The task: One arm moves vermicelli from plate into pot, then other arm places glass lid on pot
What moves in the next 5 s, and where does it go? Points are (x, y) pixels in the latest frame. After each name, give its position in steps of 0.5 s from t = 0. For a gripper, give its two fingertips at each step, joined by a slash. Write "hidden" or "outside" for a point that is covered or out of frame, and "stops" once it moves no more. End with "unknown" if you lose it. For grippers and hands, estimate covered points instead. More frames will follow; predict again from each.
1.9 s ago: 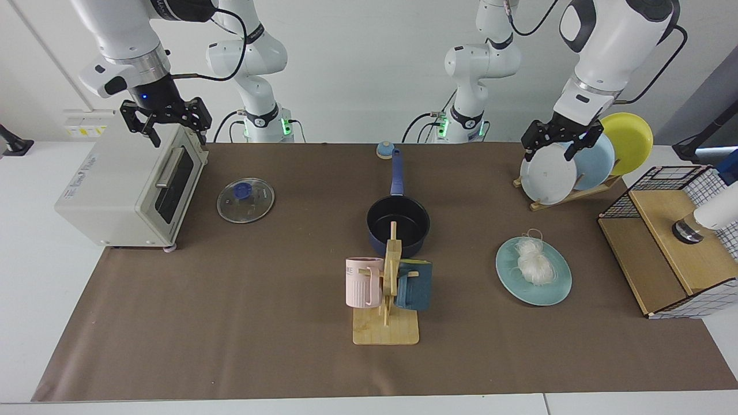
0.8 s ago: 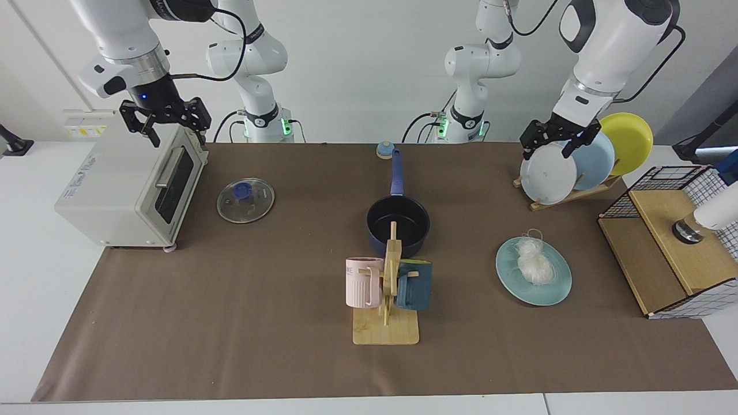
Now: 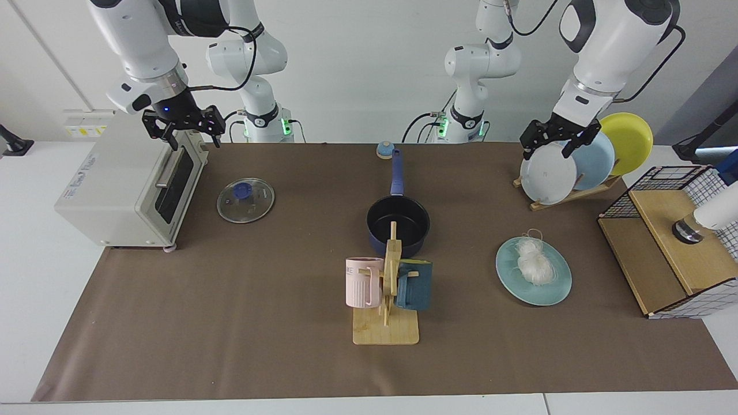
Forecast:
white vermicelli bundle: (535, 262) (535, 262) (535, 262) (535, 262) (535, 262) (529, 246) (474, 214) (410, 212) (397, 222) stops
glass lid with blue knob: (246, 201) (246, 201) (246, 201) (246, 201) (246, 201) (245, 201) (240, 197) (233, 187) (237, 181) (243, 179) (247, 180)
robot's left gripper: (527, 157)/(563, 155) (536, 214)/(572, 211) (530, 269)/(563, 264) (529, 275)/(558, 268) (523, 276)/(546, 269) (526, 265)/(540, 261) (473, 225)/(488, 221) (397, 216)/(411, 213) (386, 227)/(400, 224) (386, 230)/(399, 227) (389, 235)/(418, 229)
robot's right gripper: (188, 157)/(226, 154) (209, 177)/(243, 173) (222, 184)/(254, 180) (226, 188)/(256, 184) (228, 196)/(258, 193) (234, 201)/(254, 198) (234, 197)/(248, 195) (226, 187)/(242, 185) (229, 180)/(245, 178) (238, 179)/(254, 177) (240, 181)/(256, 179)

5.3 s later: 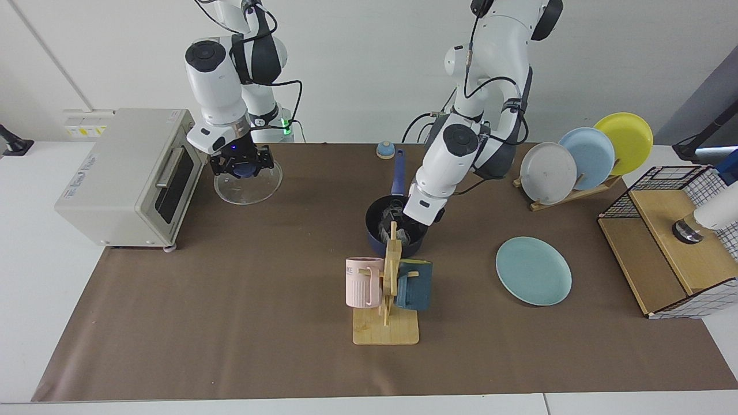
glass lid with blue knob: (248, 181) (349, 180) (371, 188) (388, 204) (397, 216) stops
robot's left gripper: (419, 225)/(451, 219) (520, 180)/(557, 181) (541, 172)/(579, 174) stops
robot's right gripper: (264, 179)/(281, 177) (338, 177)/(354, 177) (381, 194)/(396, 195) (389, 210)/(404, 212) (390, 215)/(405, 217) (390, 219)/(406, 221) (390, 220)/(406, 222) (390, 220)/(406, 223) (380, 219)/(412, 224) (381, 209)/(414, 214) (346, 184)/(383, 188)

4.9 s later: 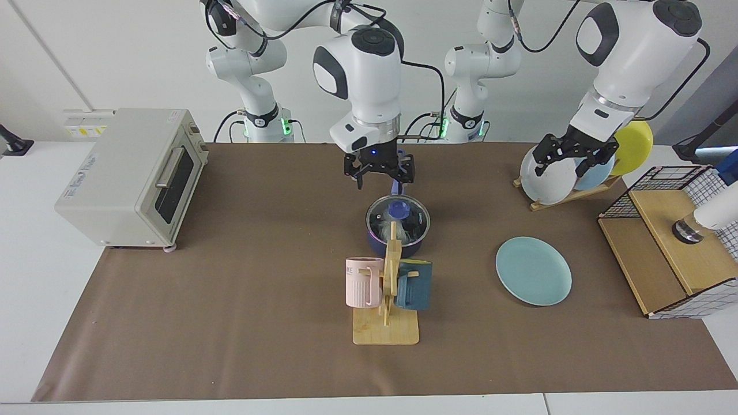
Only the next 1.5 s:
robot's right gripper: (359, 187)/(395, 191) (281, 179)/(320, 182) (194, 175)/(237, 173) (155, 145)/(199, 144)

